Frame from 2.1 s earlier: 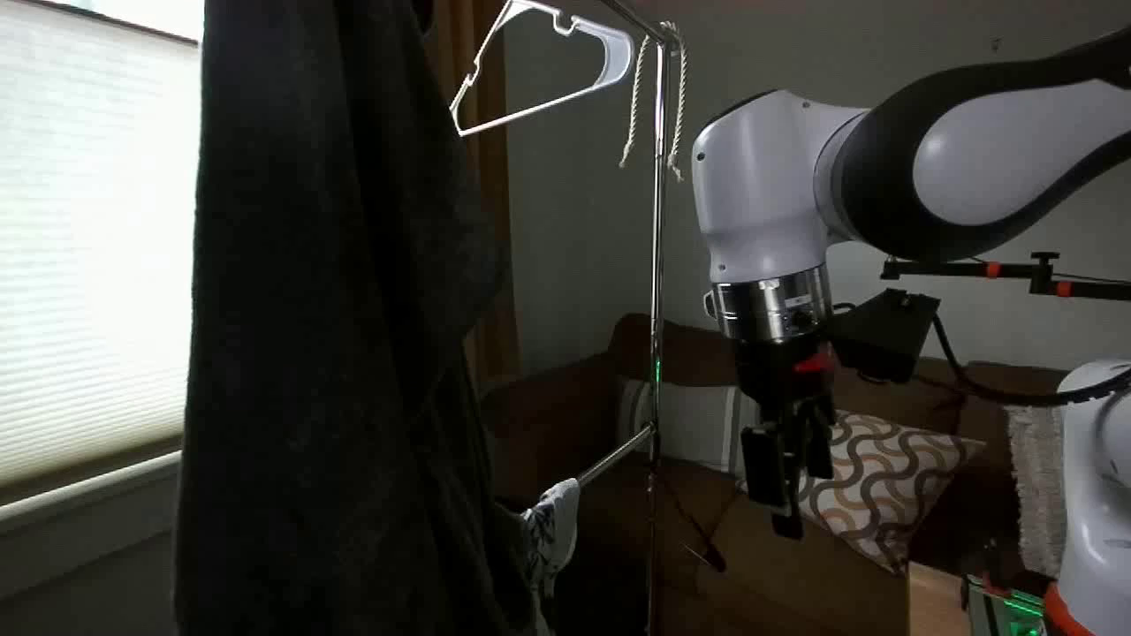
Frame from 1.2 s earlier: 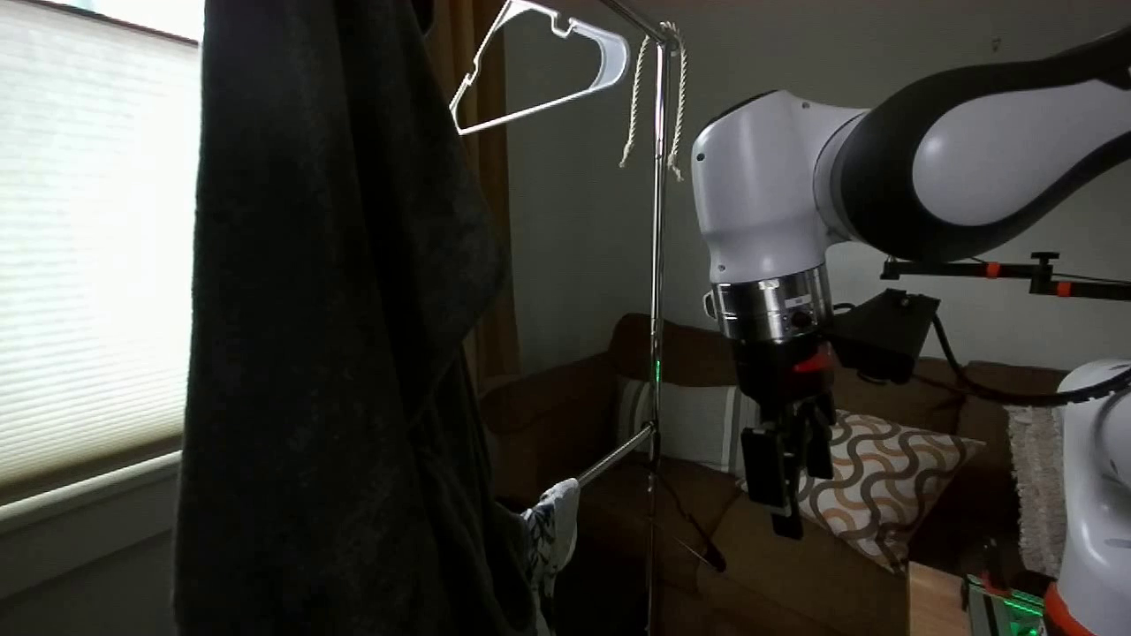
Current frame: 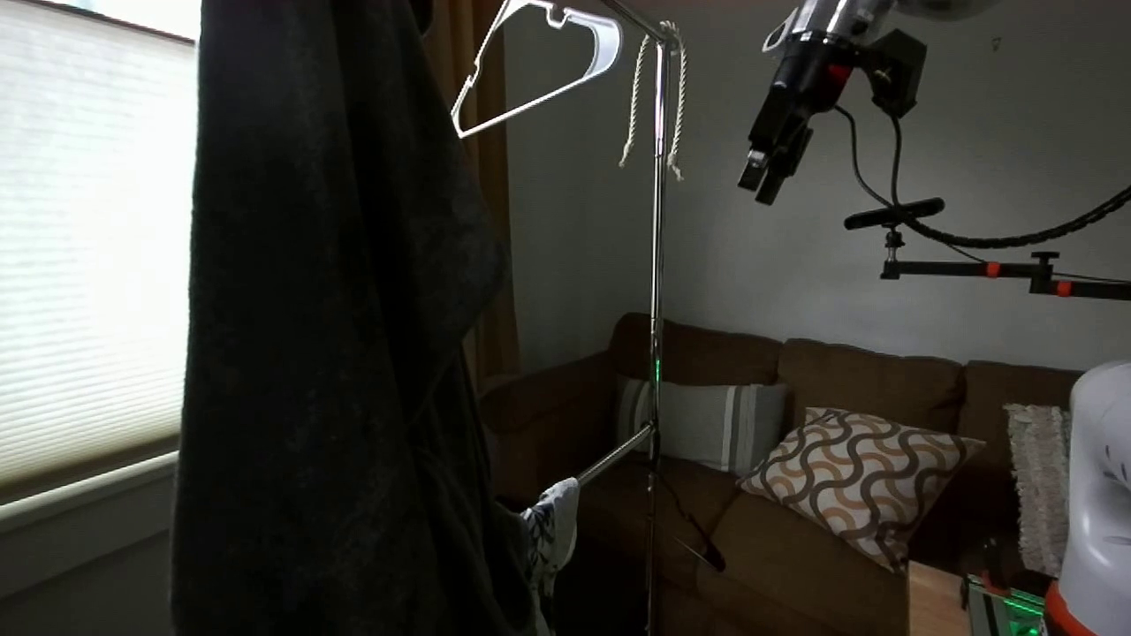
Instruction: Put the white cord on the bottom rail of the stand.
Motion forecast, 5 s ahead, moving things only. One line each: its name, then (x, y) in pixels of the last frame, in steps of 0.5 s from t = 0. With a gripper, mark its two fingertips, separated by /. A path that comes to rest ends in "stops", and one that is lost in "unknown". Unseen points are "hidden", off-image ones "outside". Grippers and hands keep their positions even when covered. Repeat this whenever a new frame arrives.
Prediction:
gripper: (760, 206)/(744, 194) (744, 164)/(724, 138) (771, 6)/outside outside outside outside (713, 14)/(703, 11) (698, 25)/(688, 20) (688, 26)/(676, 19) (678, 32)/(675, 30) (677, 34)/(669, 30)

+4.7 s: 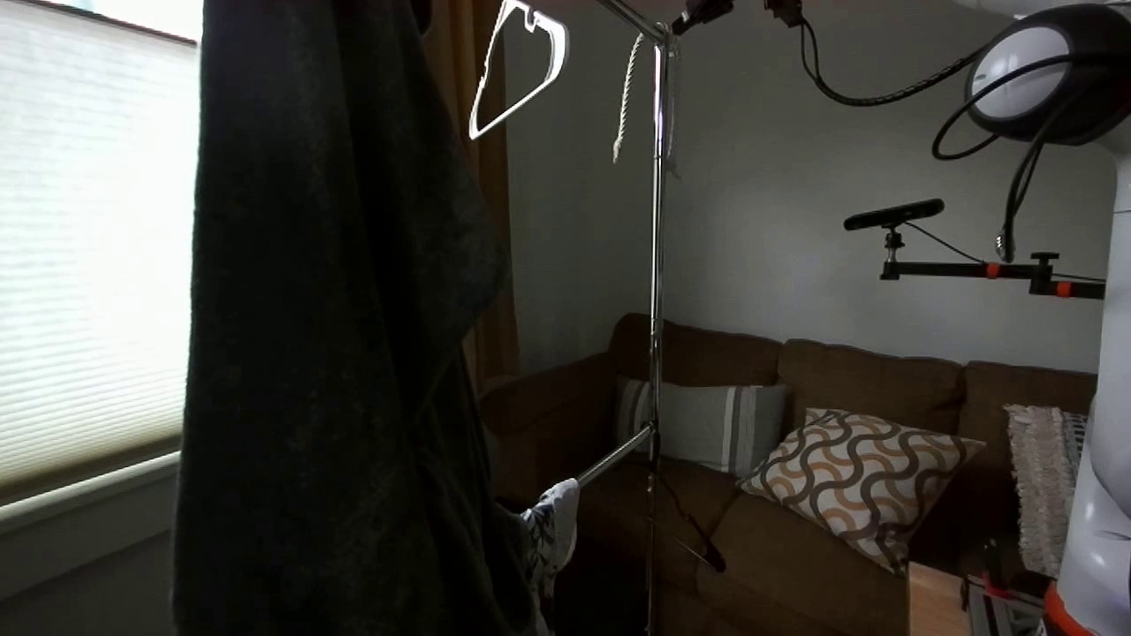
white cord: (650, 97) (662, 101) (654, 101) (690, 88) (727, 76) (758, 96) (779, 183) (751, 231) (715, 281) (697, 345) (675, 354)
gripper: (675, 33)/(673, 32) (681, 35)/(668, 29) (674, 35)/(667, 32) (672, 26)/(670, 24) outside (759, 86)/(760, 85) (764, 167)/(764, 167) (762, 177)/(762, 177) (704, 206)/(704, 206) (677, 272)/(677, 272) (658, 285)/(656, 284)

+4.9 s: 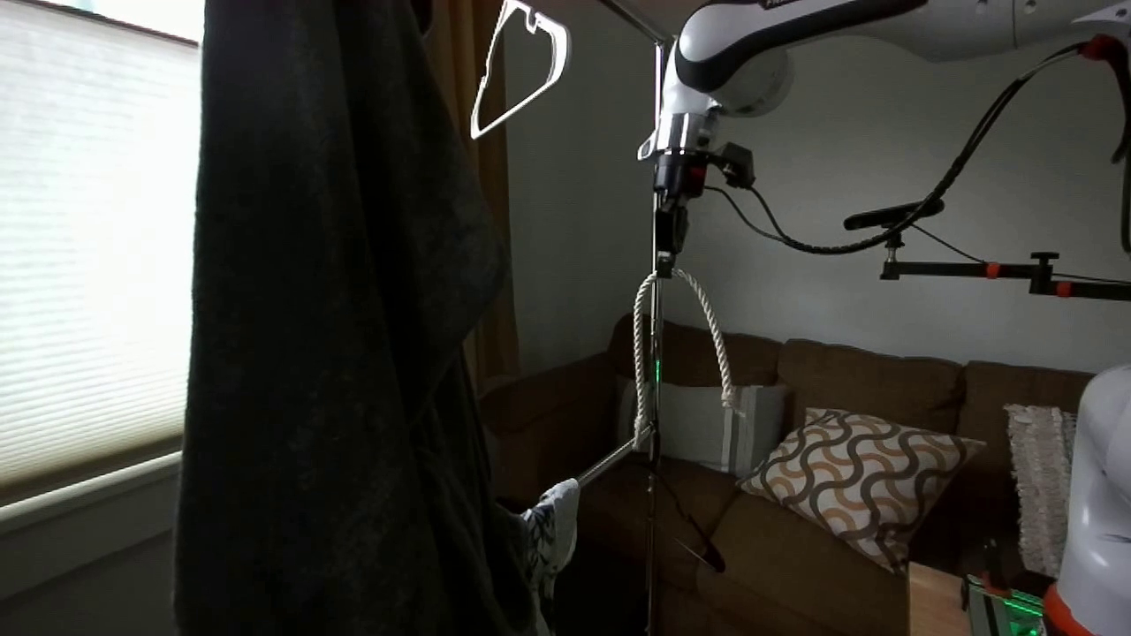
white cord: (682, 352) (630, 373) (586, 389) (596, 380) (612, 428) (609, 458) (609, 494) (601, 521) (619, 535) stops
gripper: (665, 279)/(664, 279) (596, 317)/(592, 317) (578, 316)/(574, 315) (604, 317)/(600, 317) (593, 361)/(589, 361) (591, 397)/(587, 398) (599, 428)/(595, 429) (611, 431)/(593, 437) (628, 342)/(602, 346) (644, 329)/(622, 333) (668, 323)/(650, 323)

